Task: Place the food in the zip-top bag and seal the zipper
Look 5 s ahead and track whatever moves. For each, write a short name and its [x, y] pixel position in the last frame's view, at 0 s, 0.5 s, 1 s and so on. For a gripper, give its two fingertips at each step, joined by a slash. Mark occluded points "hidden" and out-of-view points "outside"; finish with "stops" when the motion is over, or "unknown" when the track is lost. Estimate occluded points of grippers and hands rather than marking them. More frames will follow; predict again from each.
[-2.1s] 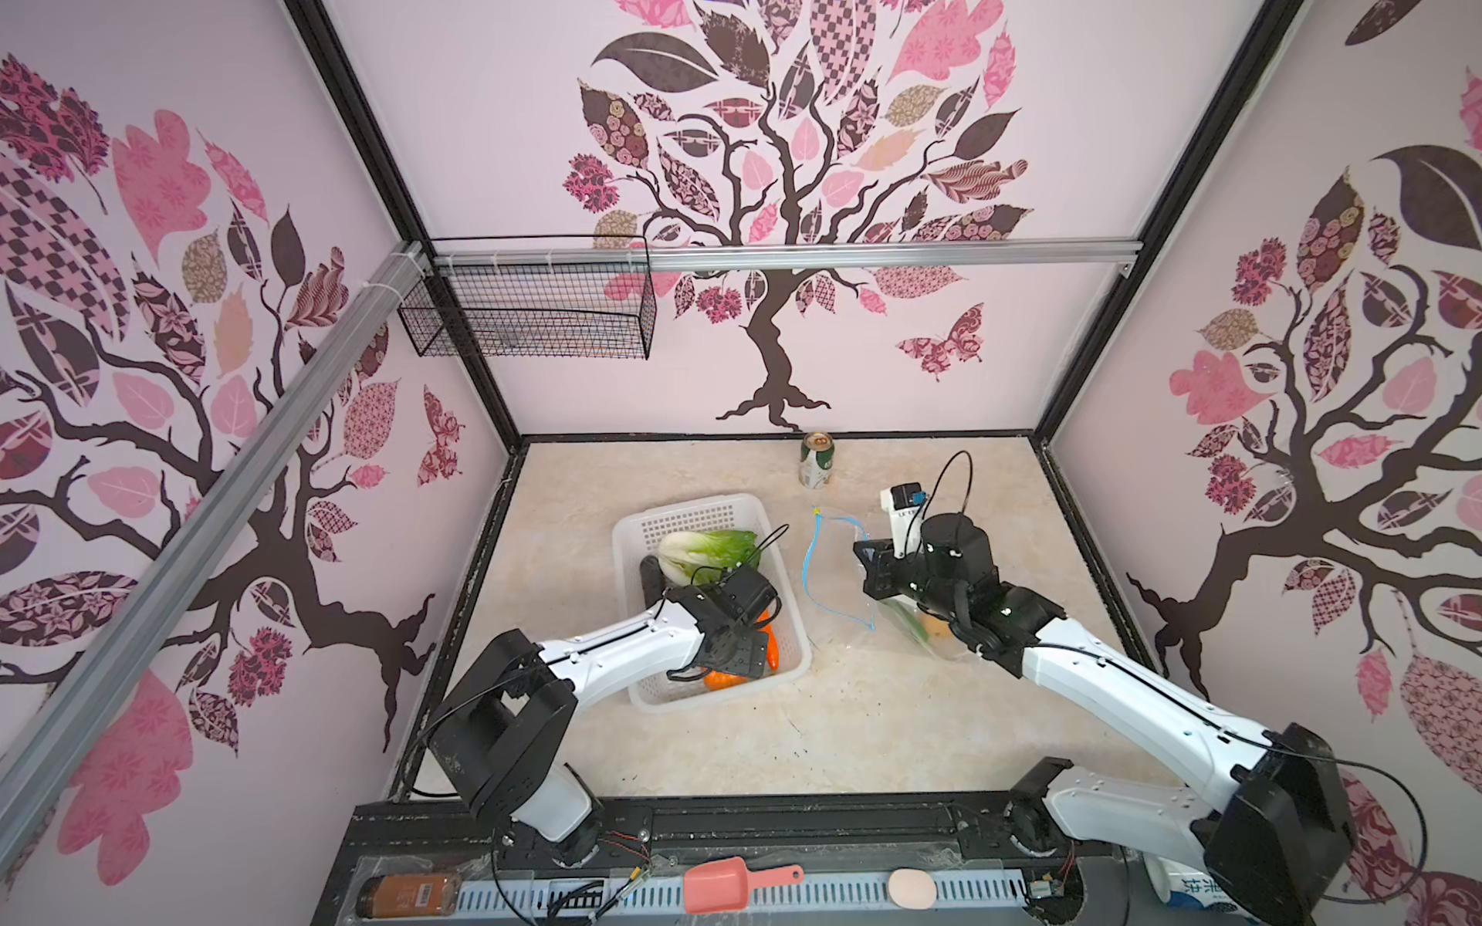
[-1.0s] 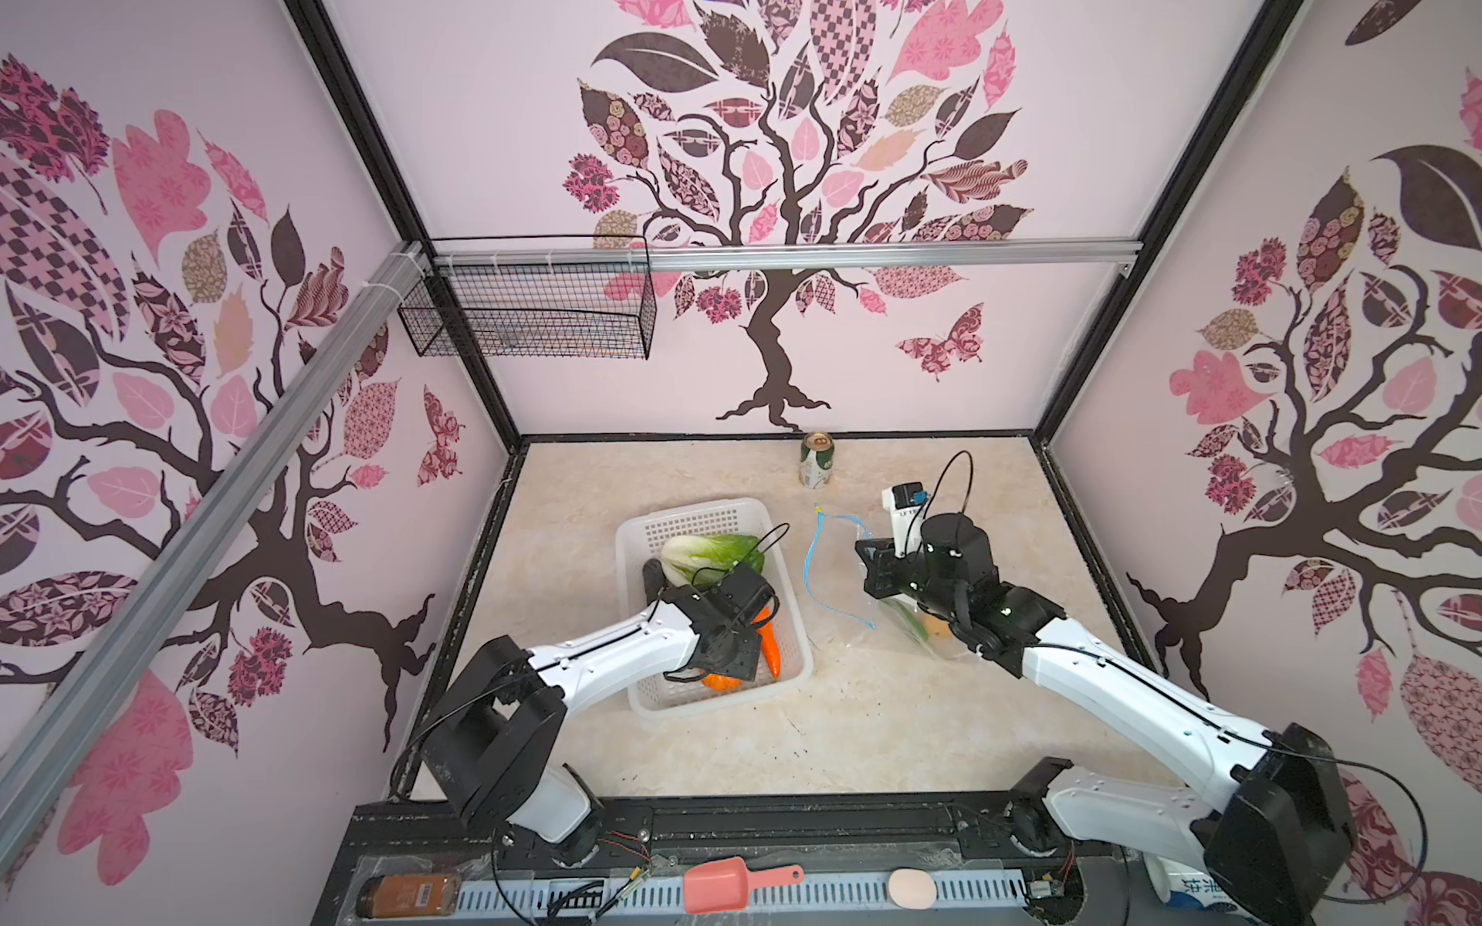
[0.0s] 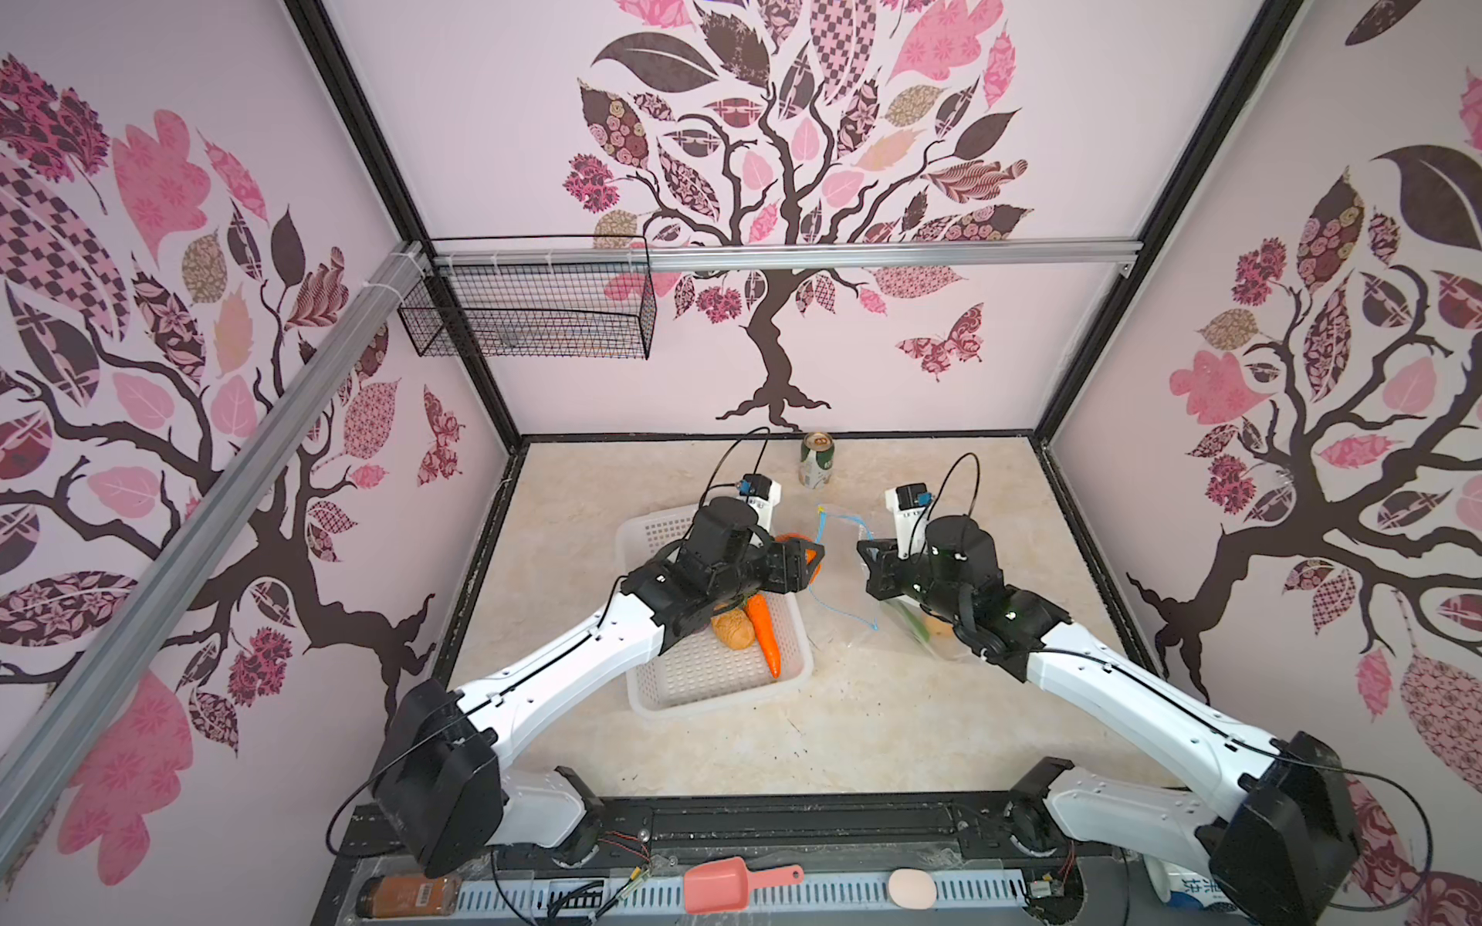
orange-red tomato: [797, 556] [810, 568] [824, 581] [870, 601] [910, 616] stops
robot's left gripper: [782, 547]/[820, 552] [825, 553]/[860, 557] [817, 571]/[853, 573] [814, 572]/[864, 576] [812, 563]/[865, 566] [744, 557]/[802, 558] [697, 595]/[748, 593] [703, 613]/[749, 611] [706, 624]/[751, 623] [712, 623]/[746, 622] [710, 607]/[744, 606]

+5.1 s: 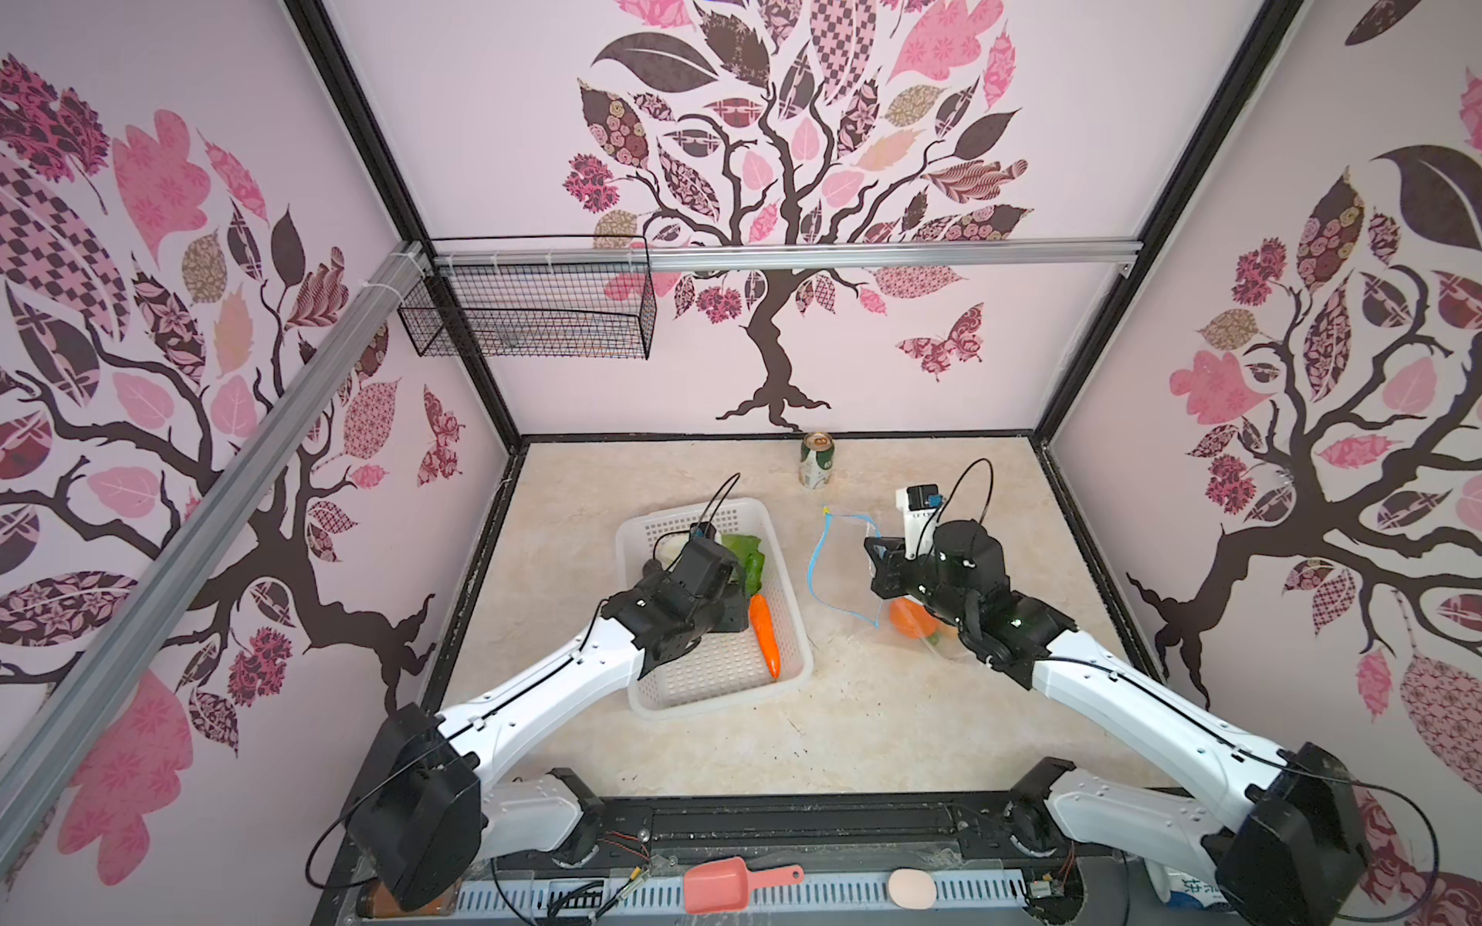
yellow-orange potato: [727, 609] [776, 561] [824, 550] [842, 570] [864, 589] [885, 608] stops
robot's left gripper: [712, 600]/[746, 599] [775, 558]/[808, 567] [817, 546]/[847, 560] [826, 563]/[855, 576] [822, 565]/[861, 581] [820, 562]/[863, 578] [781, 548]/[830, 560] [713, 580]/[758, 579] [726, 609]/[764, 606] [736, 611]/[773, 609] [744, 612]/[769, 611]

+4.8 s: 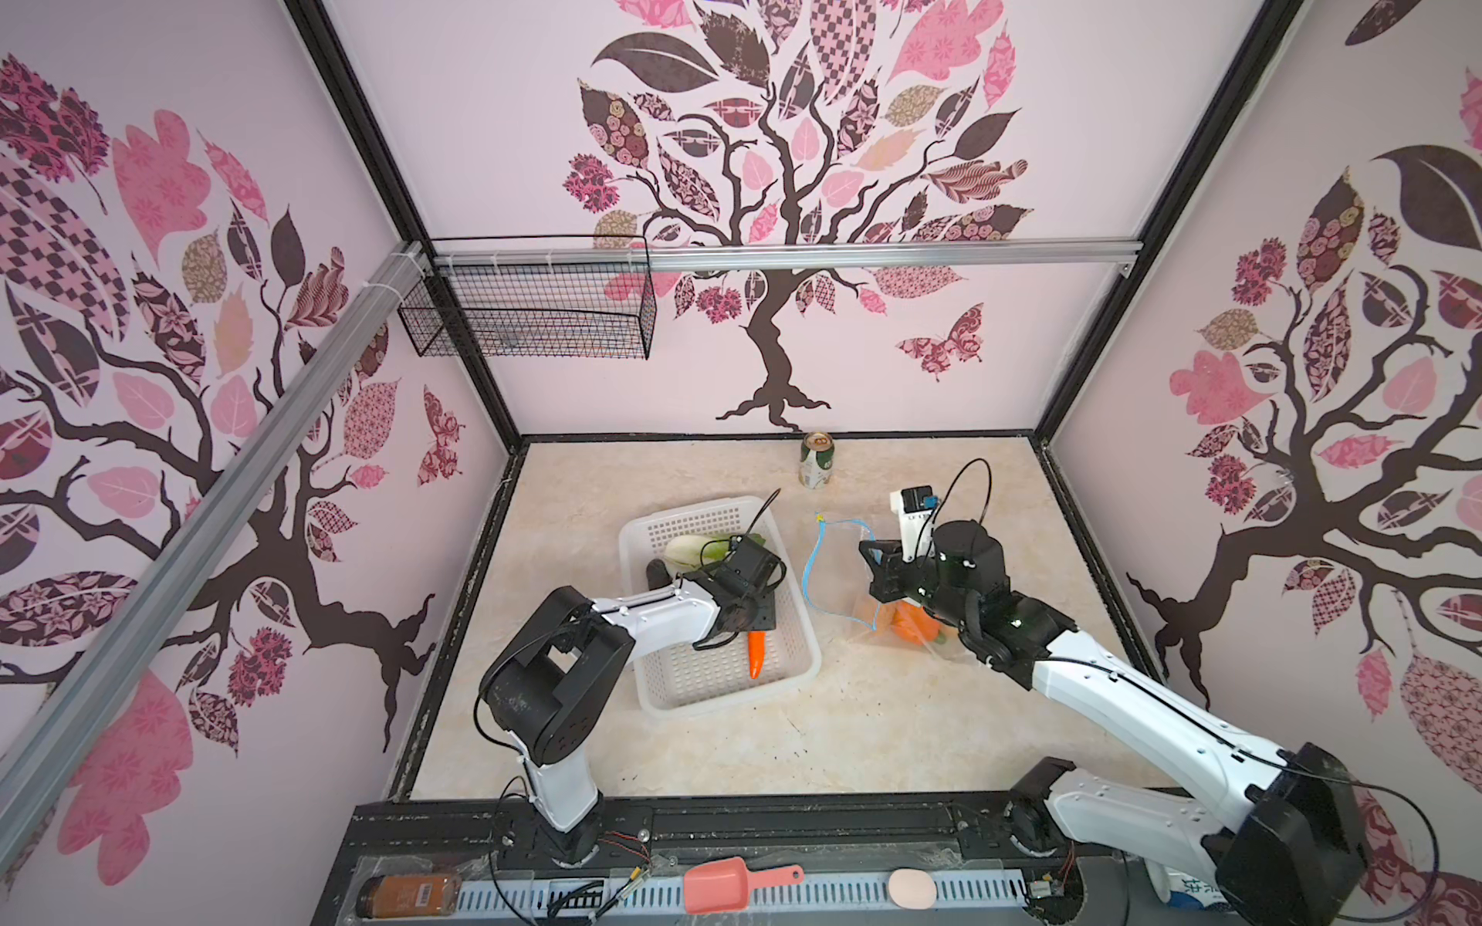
orange-red tomato: [915, 620] [915, 620] [915, 620] [915, 620] [915, 620] [890, 617] stops
yellow-orange potato: [894, 616] [894, 616] [894, 616] [894, 616] [894, 616] [858, 614] [842, 615] stops
carrot with green leaves: [757, 620] [757, 620] [764, 600] [764, 593] [783, 539] [811, 512] [827, 527] [828, 543] [822, 553] [816, 561] [815, 564]
tan potato: [940, 625] [940, 625] [940, 625] [940, 625] [940, 625] [920, 613] stops
robot's left gripper: [739, 612]/[770, 611] [748, 612]/[769, 611] [760, 588]/[781, 587] [758, 582]/[779, 582] [778, 525]/[797, 527] [809, 496]/[828, 500] [825, 516]/[842, 521] [824, 534]/[846, 540] [804, 550]/[847, 560] [753, 541]/[793, 543] [773, 576]/[798, 577]

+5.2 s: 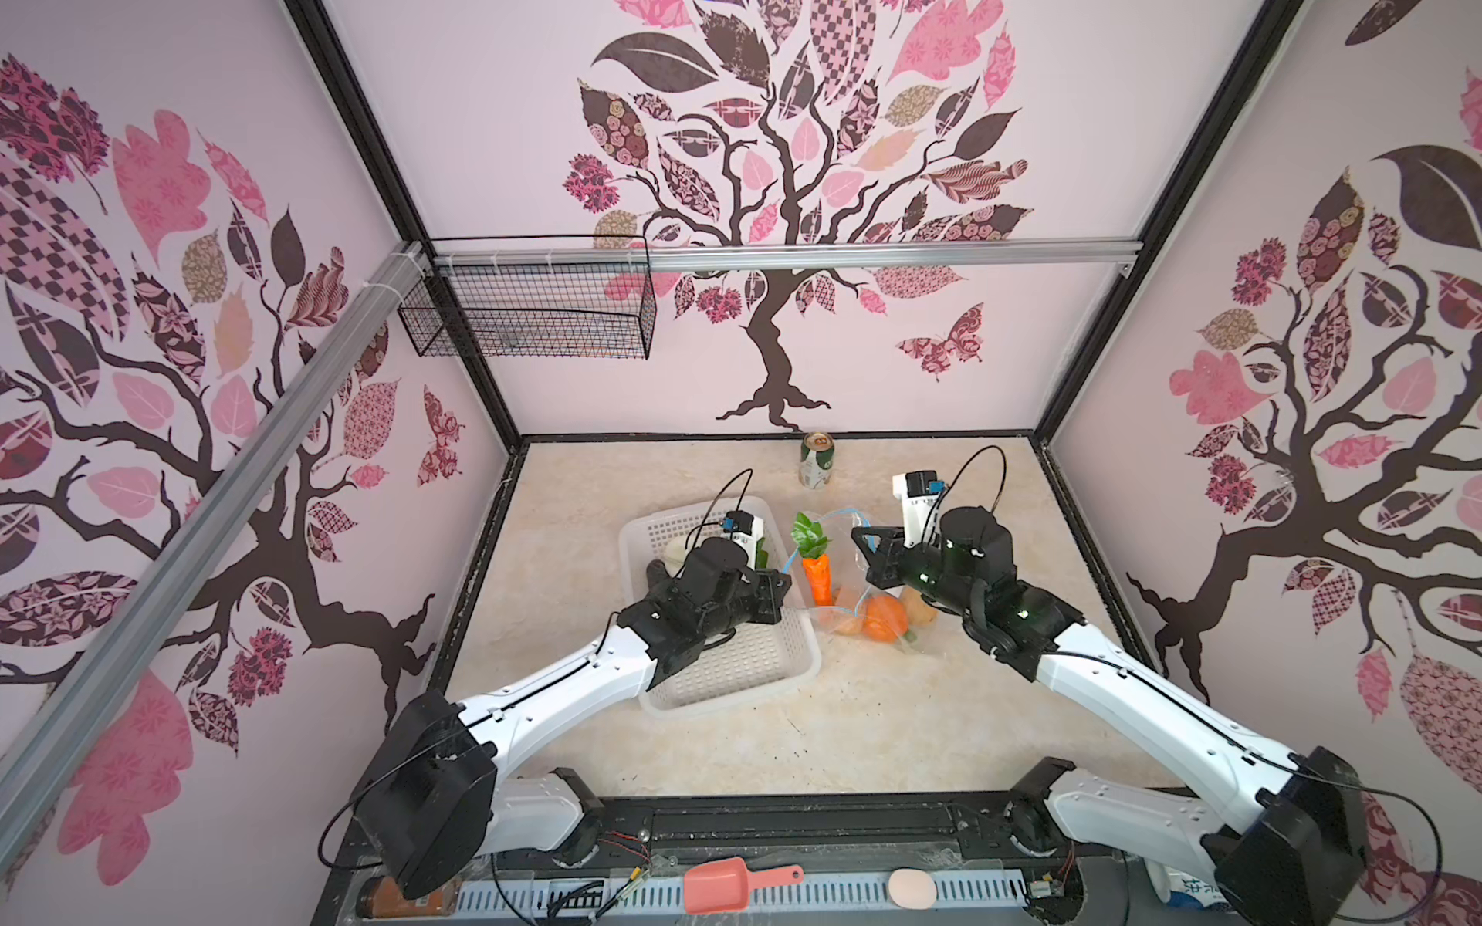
clear zip-top bag with blue zipper: [866, 581] [852, 570] [863, 538] [868, 544] [885, 551] [864, 567] stops
orange-red tomato: [882, 618] [855, 611] [841, 585] [852, 593] [898, 604] [862, 609] stops
yellow-orange potato: [843, 618] [834, 607] [834, 596] [845, 588] [873, 593] [841, 597] stops
carrot with green leaves: [815, 565] [827, 542] [860, 543] [866, 563] [903, 579] [873, 572] stops
tan potato: [917, 607] [882, 604] [864, 589] [875, 595] hidden hidden hidden hidden hidden hidden hidden
robot's left gripper: [786, 582]/[792, 582] [807, 538]/[809, 538] [833, 514]/[834, 514] [841, 515]/[843, 515] [840, 523]/[842, 524] [789, 531]/[834, 532] [689, 536]/[750, 536] [669, 592]/[720, 593] [673, 602]/[725, 609] [674, 604]/[723, 619] [680, 608]/[727, 624]
robot's right gripper: [854, 531]/[854, 531] [872, 527]/[872, 527] [907, 515]/[907, 514] [919, 503]/[919, 503] [912, 504]/[913, 503] [882, 519]/[882, 518] stops

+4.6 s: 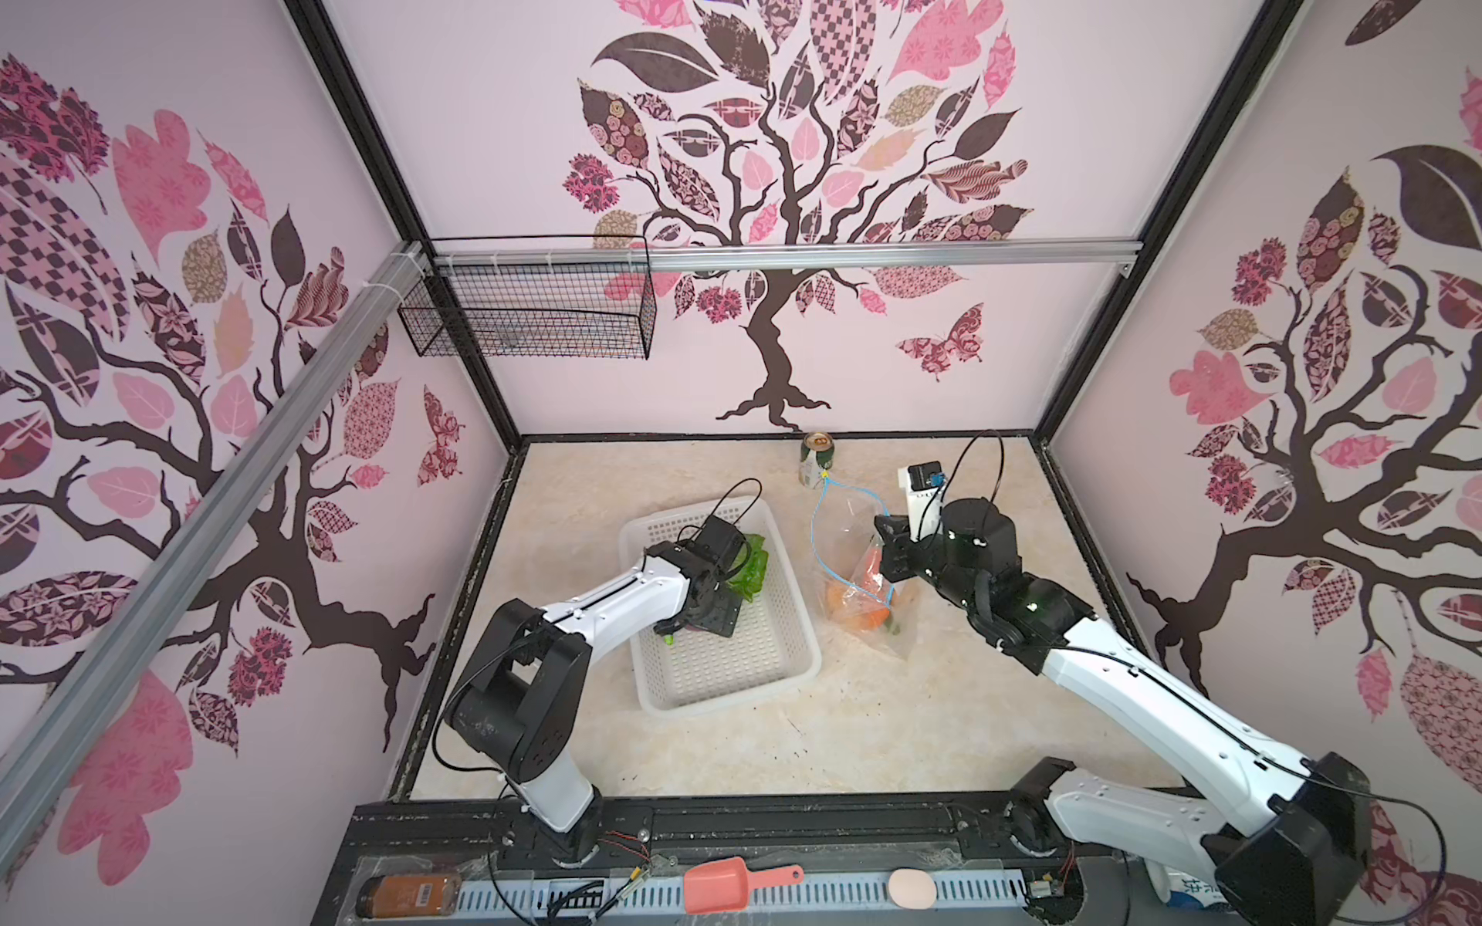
purple onion: [695, 611] [699, 618] [699, 618] [704, 590] [743, 545] [819, 516] [837, 538] [850, 565] stops
robot's left gripper: [674, 605]/[723, 620] [681, 609]/[726, 624] [686, 610]/[724, 622] [687, 587]/[730, 593] [727, 544]/[767, 548] [813, 511]/[851, 520] [821, 528]/[859, 534] [834, 542]/[876, 553] [825, 545]/[873, 559] [823, 537]/[875, 550] [740, 516]/[795, 518]

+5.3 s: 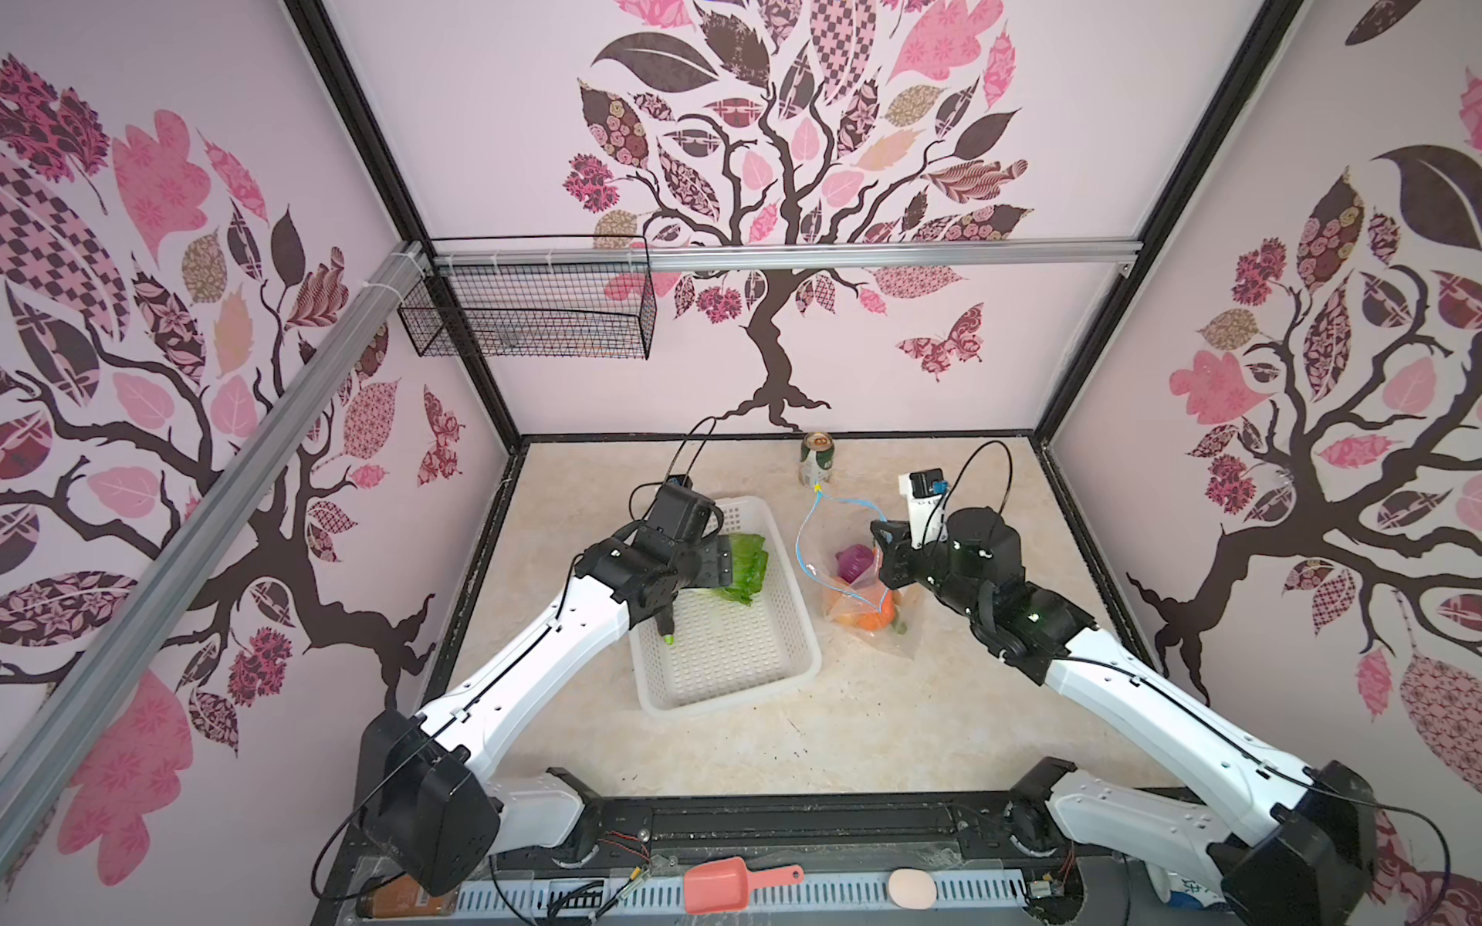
dark eggplant: [662, 600] [662, 600] [664, 600] [668, 600] [668, 600] [667, 592] [673, 600] [679, 617] [672, 631] [660, 627] [668, 617]
robot's left gripper: [674, 556]/[727, 555] [661, 591]/[698, 594] [658, 609]/[692, 611] [659, 613]/[693, 614] [658, 604]/[696, 601] [652, 599]/[683, 591] [661, 598]/[679, 593] [675, 625]/[694, 620] [656, 634]/[698, 624] [645, 614]/[680, 603] [656, 601]/[674, 596]

